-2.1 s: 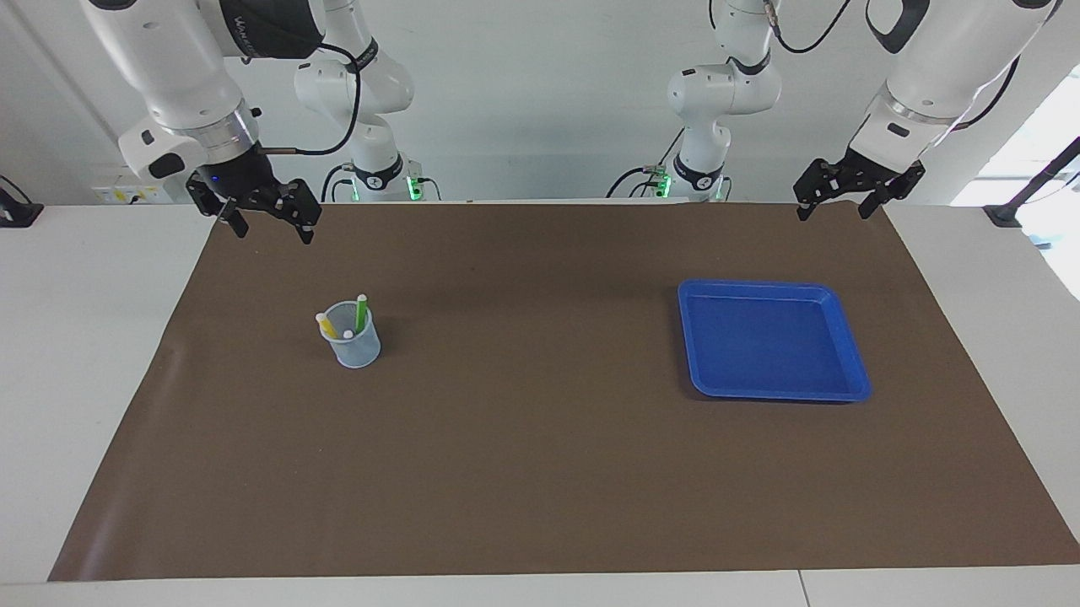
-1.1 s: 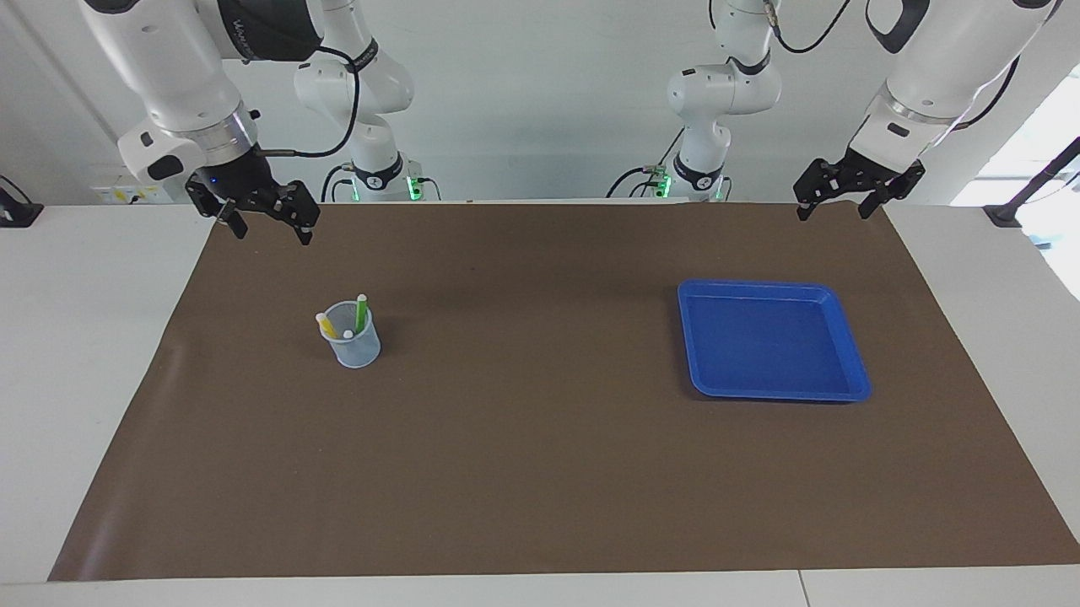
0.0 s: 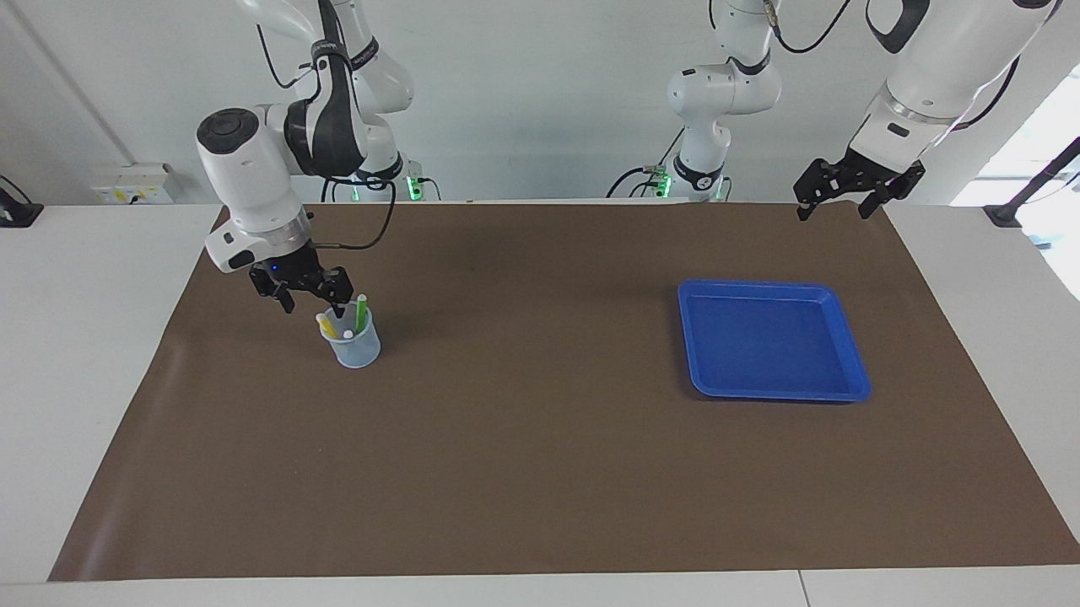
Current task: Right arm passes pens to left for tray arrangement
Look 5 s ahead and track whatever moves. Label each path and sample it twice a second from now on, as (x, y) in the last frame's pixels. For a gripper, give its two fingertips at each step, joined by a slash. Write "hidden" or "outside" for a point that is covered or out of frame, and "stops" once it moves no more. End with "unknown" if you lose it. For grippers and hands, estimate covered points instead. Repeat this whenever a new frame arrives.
yellow pen: (337, 337) (337, 337) (337, 337) (337, 337) (336, 337) (332, 313) (383, 271) (500, 259) (573, 246) (668, 265) (689, 261)
robot's left gripper: (806, 215)/(863, 213) (806, 215)/(863, 213) (806, 215)/(862, 213) (805, 216)/(861, 214) (804, 217)/(861, 214) (804, 217)/(860, 214) (797, 216)/(832, 220) (769, 224)/(776, 231) (747, 238)/(735, 239) (741, 252)/(720, 245) (727, 269)/(701, 257)
robot's right gripper: (292, 309)/(339, 313) (304, 323)/(346, 326) (310, 320)/(344, 323) (316, 320)/(337, 322) (317, 322)/(326, 323) (305, 275)/(314, 275) (361, 249)/(368, 250) (490, 233)/(494, 235) (582, 220)/(584, 224) (646, 242)/(648, 248) (669, 231)/(672, 236)

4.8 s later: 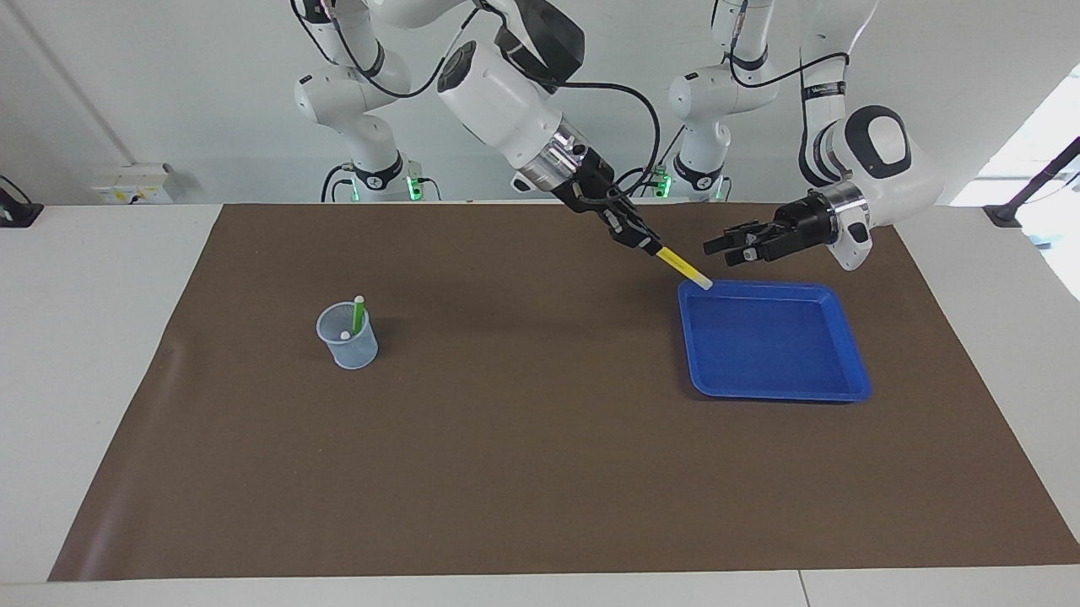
yellow pen: (683, 266) (699, 252) (700, 251) (701, 251) (702, 251) (703, 253) (706, 261) (702, 281) (721, 301) (744, 328) (752, 332)
robot's left gripper: (730, 262)/(707, 252) (721, 271)/(698, 259) (715, 272)/(699, 263) (720, 271)/(703, 261) (711, 267)/(706, 264) (715, 267)/(709, 264) (723, 274)/(718, 271) (713, 301)/(713, 298) (749, 328)/(754, 325) (748, 348)/(755, 346) (751, 348)/(759, 347)
robot's right gripper: (659, 239)/(662, 245) (673, 228)/(676, 234) (673, 229)/(676, 234) (674, 228)/(677, 234) (674, 230)/(676, 235) (667, 226)/(675, 241) (610, 240)/(633, 267) (490, 268)/(530, 282) (378, 285)/(427, 291) (289, 277)/(345, 283) (242, 238)/(305, 242)

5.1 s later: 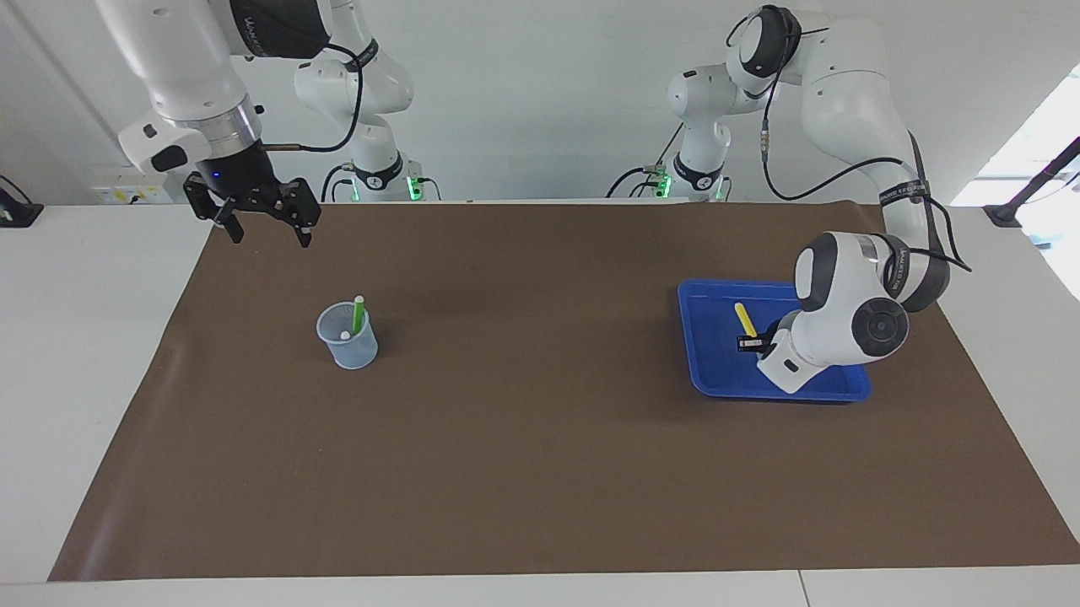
green pen: (356, 327) (356, 327) (356, 327) (356, 327) (356, 327) (356, 327) (356, 327) (357, 326) (347, 310) (332, 279) (405, 252)
robot's left gripper: (750, 348)/(758, 347) (740, 352)/(750, 352) (729, 351)/(772, 349) (730, 351)/(774, 349) (736, 342)/(780, 339) (750, 313)/(781, 303) (755, 285)/(772, 276) (762, 275)/(763, 267) (762, 276)/(762, 267) (760, 273)/(752, 263) (750, 276)/(733, 258)
robot's right gripper: (241, 237)/(304, 241) (241, 236)/(304, 240) (245, 233)/(307, 237) (267, 251)/(327, 253) (302, 291)/(355, 292) (326, 303)/(373, 302) (337, 307)/(373, 305) (352, 307)/(362, 306) (336, 285)/(346, 285) (331, 237)/(342, 237) (425, 224)/(434, 223)

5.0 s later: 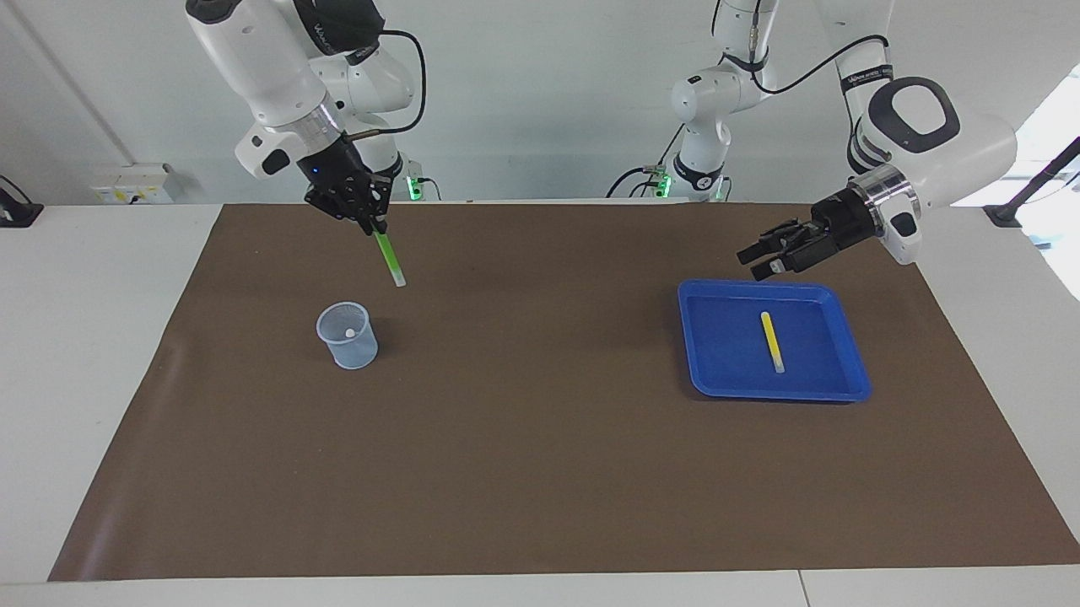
green pen: (388, 255) (543, 229) (583, 221) (664, 220) (673, 223) (680, 227) (682, 229) (683, 228) (683, 231) (690, 257) (730, 297)
robot's left gripper: (751, 276)/(735, 259) (724, 272)/(706, 251) (713, 271)/(692, 249) (718, 271)/(695, 249) (712, 271)/(693, 250) (704, 266)/(690, 250) (700, 258)/(688, 245) (696, 249)/(692, 243) (702, 249)/(698, 244) (713, 274)/(710, 269) (757, 316)/(760, 312)
robot's right gripper: (413, 226)/(421, 225) (551, 193)/(558, 190) (619, 182)/(625, 179) (636, 201)/(641, 199) (644, 204)/(649, 203) (648, 209)/(653, 208) (651, 208)/(656, 208) (653, 207)/(658, 206) (638, 212)/(659, 208) (565, 247)/(600, 240) (451, 289)/(498, 289)

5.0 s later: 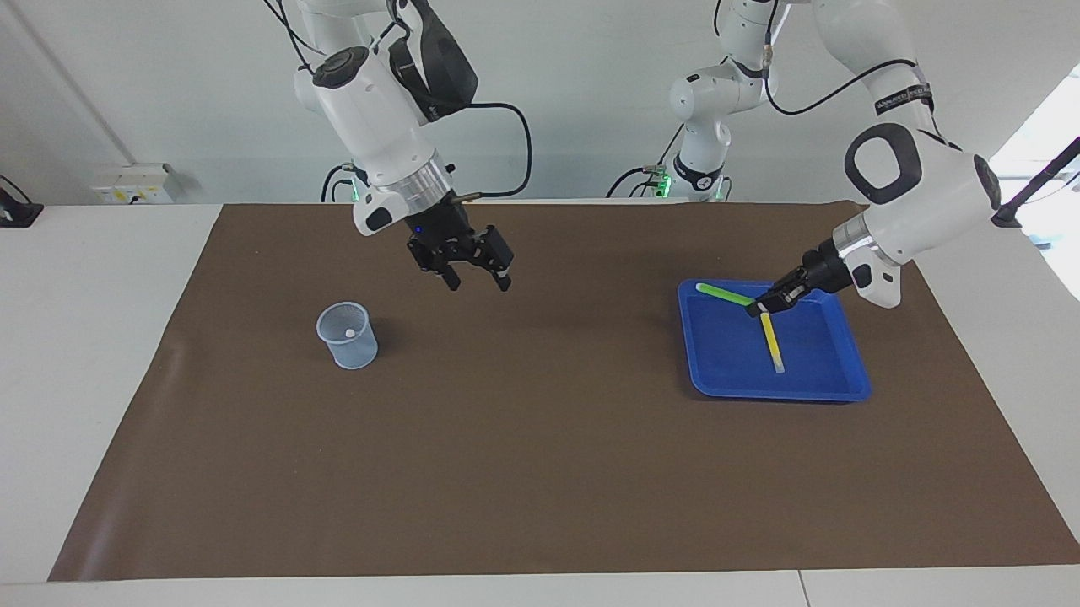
green pen: (732, 298) (756, 319) (748, 330) (742, 336) stops
purple pen: (351, 342) (351, 342) (351, 342) (351, 342) (351, 342) (351, 342) (339, 332) (320, 305) (422, 280) (560, 273) (635, 258)
robot's left gripper: (759, 318)/(763, 314) (755, 344)/(763, 342) (752, 348)/(761, 346) (741, 350)/(766, 346) (735, 352)/(779, 344) (743, 334)/(783, 324) (743, 275)/(767, 264) (745, 242)/(746, 233) (738, 236)/(725, 226) (707, 244)/(692, 228) (692, 251)/(675, 231)
robot's right gripper: (445, 290)/(493, 291) (333, 314)/(386, 317) (335, 332)/(380, 330) (341, 339)/(373, 336) (334, 340)/(364, 336) (342, 338)/(351, 337) (331, 332)/(341, 331) (302, 281)/(313, 281) (383, 273)/(392, 274) (538, 269)/(542, 273) (613, 247)/(617, 252)

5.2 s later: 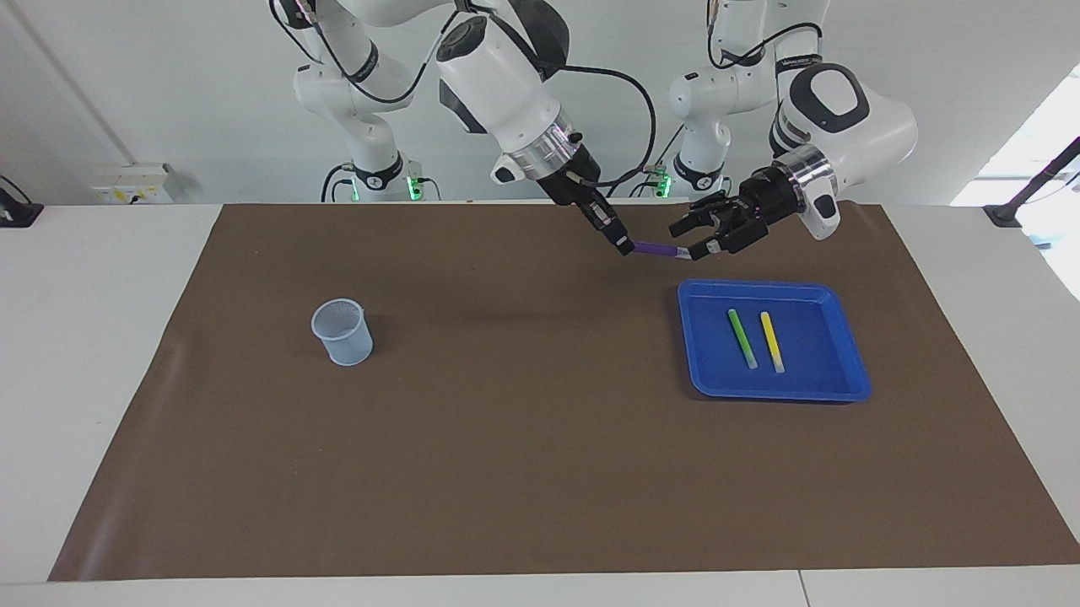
purple pen: (660, 250) (675, 238) (675, 238) (673, 239) (672, 240) (683, 254) (727, 286) (768, 307) (809, 329) (814, 337) (813, 342)
robot's left gripper: (694, 254)/(674, 234) (683, 245)/(665, 229) (686, 246)/(670, 232) (675, 244)/(671, 240) (677, 244)/(673, 241) (691, 258)/(688, 254) (732, 291)/(734, 286) (792, 309)/(799, 306) (816, 333)/(825, 332) (811, 341)/(819, 340) (803, 346)/(831, 341)
robot's right gripper: (623, 246)/(627, 251) (638, 233)/(642, 238) (638, 234)/(642, 238) (636, 235)/(641, 240) (629, 234)/(637, 242) (535, 256)/(568, 278) (406, 289)/(454, 298) (297, 299)/(355, 303) (243, 256)/(303, 260) (236, 229)/(295, 234) (244, 229)/(304, 234)

